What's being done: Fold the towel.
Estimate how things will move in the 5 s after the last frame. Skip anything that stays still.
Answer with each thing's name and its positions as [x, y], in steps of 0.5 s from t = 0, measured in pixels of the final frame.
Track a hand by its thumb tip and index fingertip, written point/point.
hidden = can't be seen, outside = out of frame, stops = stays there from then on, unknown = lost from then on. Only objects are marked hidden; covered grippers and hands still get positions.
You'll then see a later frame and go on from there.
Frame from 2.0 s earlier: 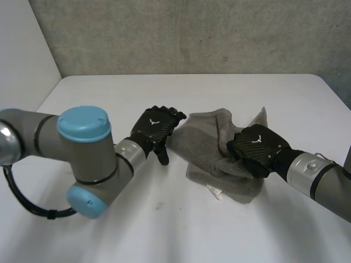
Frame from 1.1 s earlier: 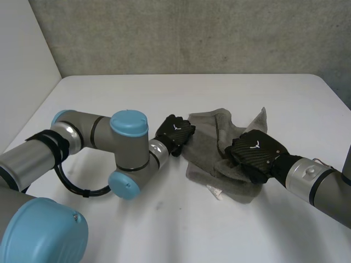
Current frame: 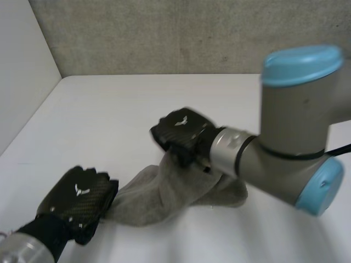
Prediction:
gray towel: [174, 192] [173, 149] [158, 140] [146, 180] [147, 189] [147, 191] [147, 191] [145, 193] [142, 195] [139, 197] [150, 193]
left hand: [93, 230]/[114, 196] [92, 124]/[103, 103] [86, 144]/[95, 127] [83, 225]/[97, 196] [99, 184]/[121, 129] [141, 161]/[165, 118] [164, 156]/[185, 131] [150, 155]/[172, 132] [129, 155]/[153, 128] [117, 161]/[139, 135] [111, 164]/[133, 137]
right hand: [183, 163]/[163, 147] [183, 78]/[166, 60] [164, 82]/[146, 63] [149, 168]/[128, 152] [188, 138]/[166, 100] [233, 139]/[216, 99] [255, 153]/[239, 114] [239, 153]/[218, 115] [212, 151]/[191, 119] [191, 164]/[175, 145] [214, 149]/[200, 136]

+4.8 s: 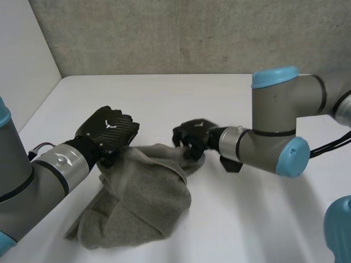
gray towel: [140, 197] [165, 186] [195, 145] [181, 134] [167, 81] [184, 120] [197, 140] [207, 148] [208, 139] [208, 126] [203, 127]
left hand: [112, 162]/[134, 135] [108, 168]/[131, 141] [56, 134]/[75, 107] [80, 83]/[91, 66] [88, 58]/[95, 44] [96, 138]/[104, 123] [96, 157]/[104, 143] [93, 157]/[102, 142] [82, 141]/[91, 125] [68, 120]/[77, 104] [66, 102]/[74, 85]
right hand: [190, 157]/[177, 144] [251, 137]/[235, 124] [331, 95]/[312, 79] [289, 81]/[275, 66] [267, 69]/[258, 53] [276, 149]/[259, 134] [268, 165]/[249, 144] [255, 159]/[237, 130] [265, 131]/[250, 108] [282, 98]/[269, 82] [288, 81]/[276, 70]

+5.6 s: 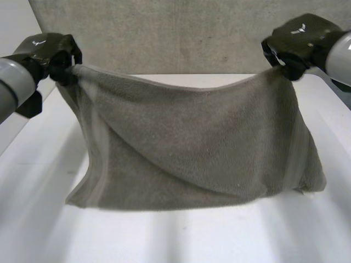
gray towel: [192, 140] [176, 96] [177, 115] [180, 130] [180, 130] [180, 130] [186, 124] [198, 150] [200, 155] [201, 153] [201, 152]
left hand: [71, 80]/[78, 64] [72, 71]/[78, 56] [75, 115]/[81, 102] [73, 134]/[79, 121] [71, 134]/[78, 121] [71, 135]/[78, 122] [69, 141]/[76, 127] [64, 166]/[75, 149] [77, 161]/[89, 137] [95, 147]/[107, 116] [103, 133]/[116, 93]
right hand: [288, 75]/[274, 64] [274, 76]/[261, 64] [255, 140]/[240, 126] [258, 154]/[234, 119] [271, 168]/[247, 129] [269, 161]/[252, 136] [305, 139]/[291, 123] [340, 150]/[324, 136] [332, 150]/[314, 130] [315, 144]/[295, 117] [306, 119]/[290, 83]

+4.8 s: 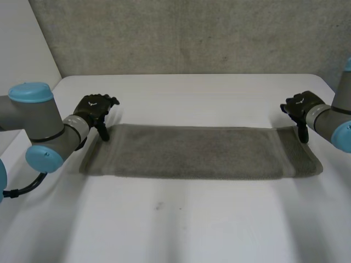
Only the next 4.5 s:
gray towel: [201, 152] [201, 152] [201, 152] [200, 154] [196, 156] [192, 157] [189, 157] [189, 157] [189, 157] [202, 161]
left hand: [106, 139]/[118, 103] [102, 143]/[113, 98] [102, 152]/[113, 104] [101, 152]/[111, 103] [99, 151]/[108, 102] [100, 152]/[109, 102] [103, 154]/[112, 105] [105, 157]/[116, 107] [105, 157]/[116, 107] [109, 153]/[119, 102]
right hand: [304, 141]/[283, 108] [306, 149]/[286, 112] [309, 170]/[291, 143] [262, 171]/[247, 153] [179, 171]/[166, 155] [190, 177]/[172, 151] [250, 184]/[226, 145] [253, 182]/[235, 152] [247, 184]/[233, 159] [250, 159]/[237, 140]

